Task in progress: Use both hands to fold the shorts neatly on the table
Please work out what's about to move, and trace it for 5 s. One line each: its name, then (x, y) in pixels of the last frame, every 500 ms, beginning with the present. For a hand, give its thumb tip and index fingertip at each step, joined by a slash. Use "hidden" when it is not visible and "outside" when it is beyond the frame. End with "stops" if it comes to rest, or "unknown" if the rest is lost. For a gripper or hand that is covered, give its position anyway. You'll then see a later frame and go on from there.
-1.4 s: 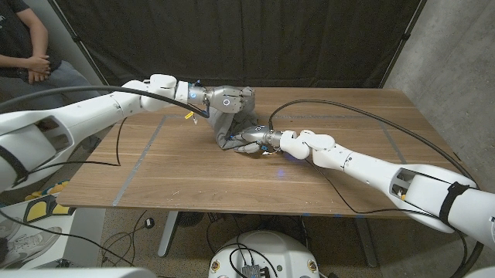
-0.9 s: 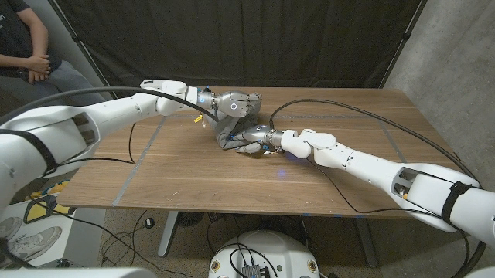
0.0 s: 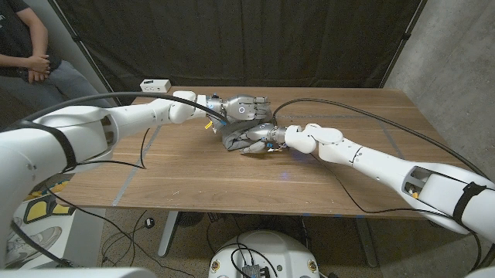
left robot hand: (259, 120)/(269, 115) (256, 118)/(269, 114) (253, 116)/(266, 110) (247, 110)/(262, 104) (241, 103)/(254, 93) (235, 95)/(247, 81) (227, 92)/(235, 76) (218, 91)/(222, 74) (206, 90)/(205, 73) (194, 91)/(188, 76) (184, 93)/(176, 82)
right robot hand: (239, 151)/(234, 140) (241, 154)/(234, 143) (243, 151)/(236, 143) (251, 145)/(245, 137) (260, 139)/(256, 130) (268, 132)/(267, 123) (279, 127)/(278, 117) (286, 121)/(286, 112) (290, 115)/(292, 107) (295, 111)/(296, 104) (301, 108)/(301, 103)

